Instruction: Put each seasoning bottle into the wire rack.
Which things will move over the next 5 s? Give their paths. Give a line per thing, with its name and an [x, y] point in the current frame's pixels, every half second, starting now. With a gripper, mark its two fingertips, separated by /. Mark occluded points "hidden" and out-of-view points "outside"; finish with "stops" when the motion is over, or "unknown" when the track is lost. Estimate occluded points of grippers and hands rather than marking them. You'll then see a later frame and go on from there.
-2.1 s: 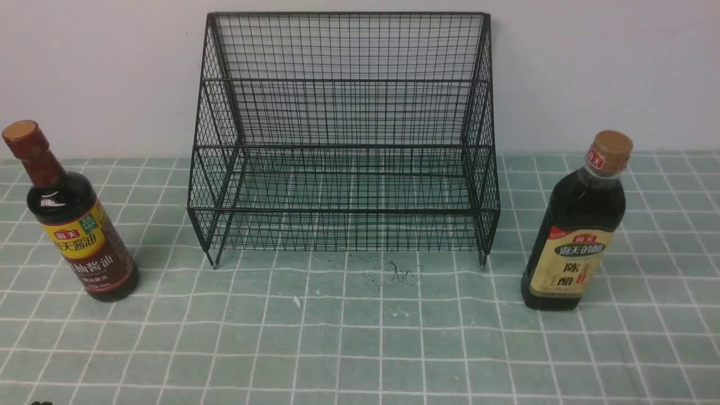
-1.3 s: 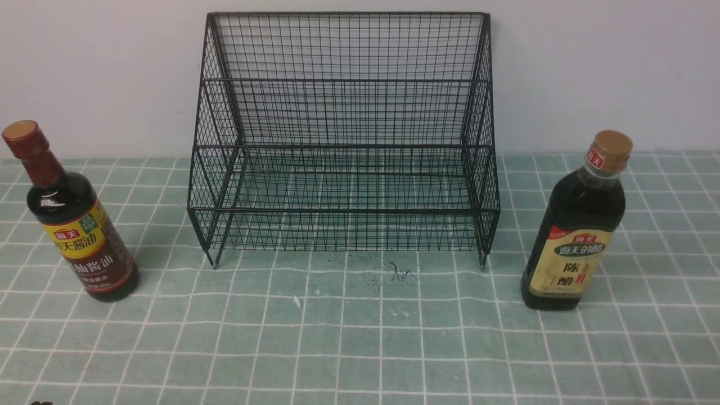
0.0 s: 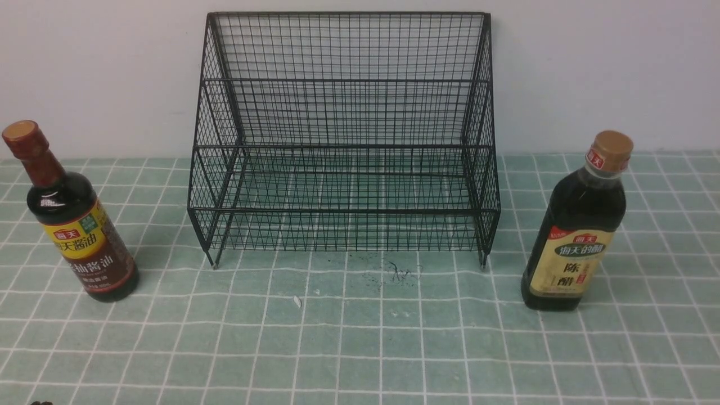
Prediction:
vinegar bottle with beige label: [576, 225] [576, 225] [576, 225] [579, 226] [588, 179] [550, 107] [494, 114] [476, 138] [459, 149] stops
robot's right gripper: outside outside [588, 128]/[639, 114] [579, 171]/[628, 159] [624, 169]/[660, 160] outside [507, 40]/[536, 38] [473, 74]/[504, 66] [443, 89]/[476, 78] outside outside

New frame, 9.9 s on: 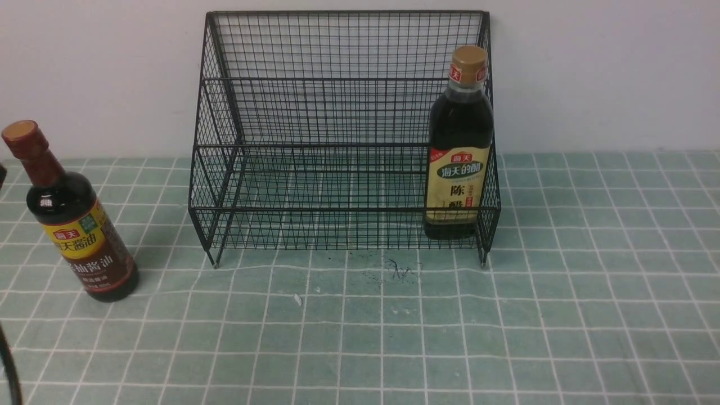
soy sauce bottle with red neck: [74, 219] [74, 219] [77, 207] [80, 194] [89, 154] [158, 84] [236, 128] [246, 153] stops
robot's left gripper: outside outside/[34, 95] outside/[56, 141] [29, 161]/[59, 155] [37, 57]/[69, 55] outside [216, 45]/[241, 45] [223, 60]/[257, 64] outside [236, 191]/[236, 191] [45, 225]/[45, 225]

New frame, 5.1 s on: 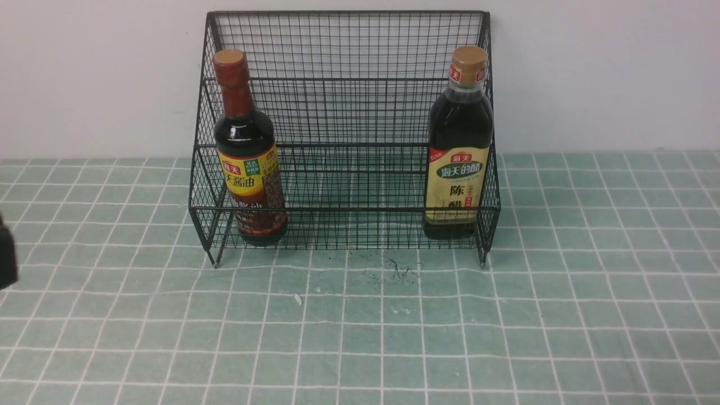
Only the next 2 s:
robot's left gripper: [13, 232]/[13, 232] outside outside outside outside

